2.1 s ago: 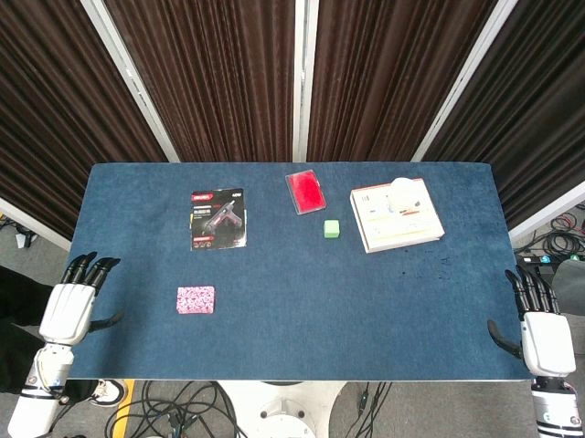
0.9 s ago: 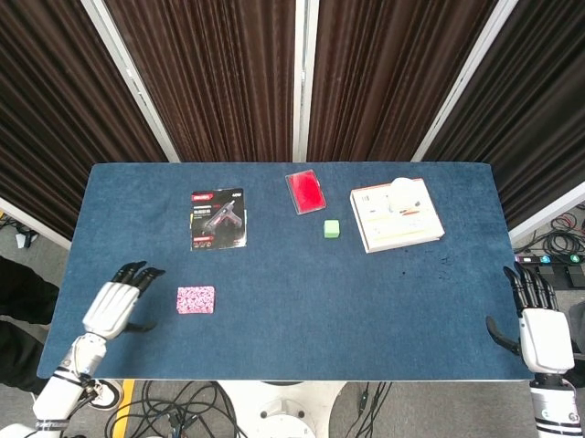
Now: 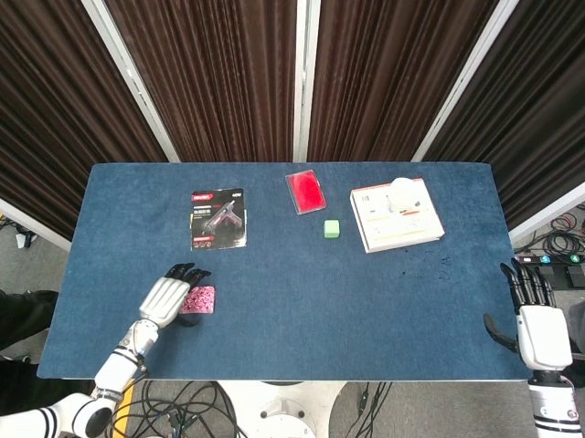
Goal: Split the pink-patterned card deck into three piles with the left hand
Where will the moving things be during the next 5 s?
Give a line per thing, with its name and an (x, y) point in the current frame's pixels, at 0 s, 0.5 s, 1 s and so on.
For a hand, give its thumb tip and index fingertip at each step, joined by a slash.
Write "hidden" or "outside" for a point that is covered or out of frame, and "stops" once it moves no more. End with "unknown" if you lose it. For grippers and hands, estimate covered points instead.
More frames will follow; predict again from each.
pink-patterned card pile: (196, 299) (196, 299) (196, 299) (196, 299) (196, 299) (197, 298) (197, 298) (197, 297) (187, 281) (178, 265) (178, 263)
left robot hand: (197, 323)/(211, 274) (197, 319)/(206, 276) (195, 317)/(198, 284) (197, 316)/(198, 285) (198, 314)/(198, 285) (199, 312)/(198, 285) (200, 312)/(199, 285) (199, 310)/(199, 283) (190, 295)/(187, 268) (182, 279)/(177, 253) (184, 277)/(180, 248)

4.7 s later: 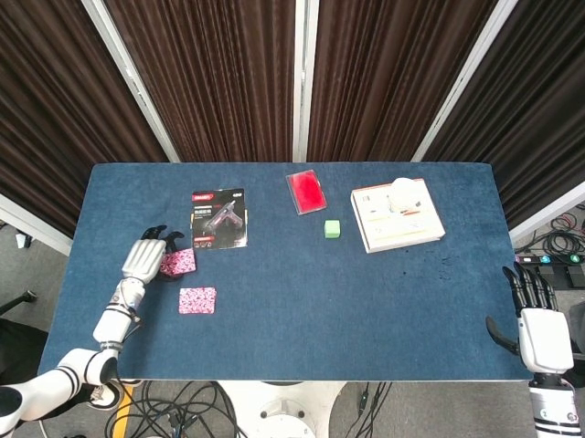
pink-patterned card pile: (197, 300) (197, 300) (197, 300) (197, 300) (197, 300) (197, 299) (197, 299) (197, 299) (197, 298) (197, 297) (177, 290)
left robot hand: (183, 276)/(176, 250) (185, 277)/(182, 246) (193, 306)/(193, 277) (195, 313)/(196, 285) (197, 314)/(198, 286) (197, 314)/(198, 286) (199, 312)/(200, 286) (199, 312)/(200, 287) (199, 311)/(199, 286) (200, 310)/(200, 284) (181, 304)/(175, 277)

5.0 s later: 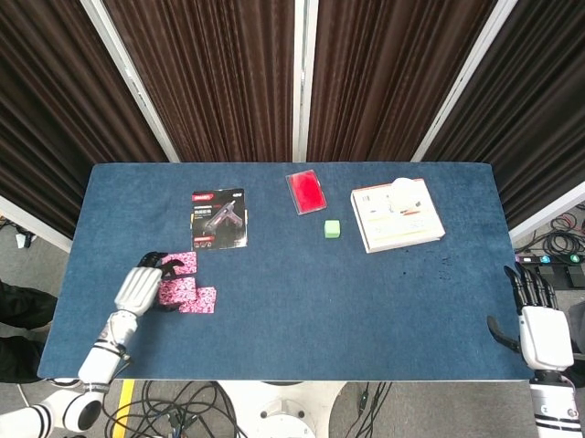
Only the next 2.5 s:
pink-patterned card pile: (177, 290) (146, 293) (146, 297) (150, 296) stops
left robot hand: (181, 304)/(175, 277) (151, 307)/(144, 280) (150, 311)/(145, 285) (150, 302)/(145, 265) (122, 286)/(116, 239) (101, 303)/(91, 254)

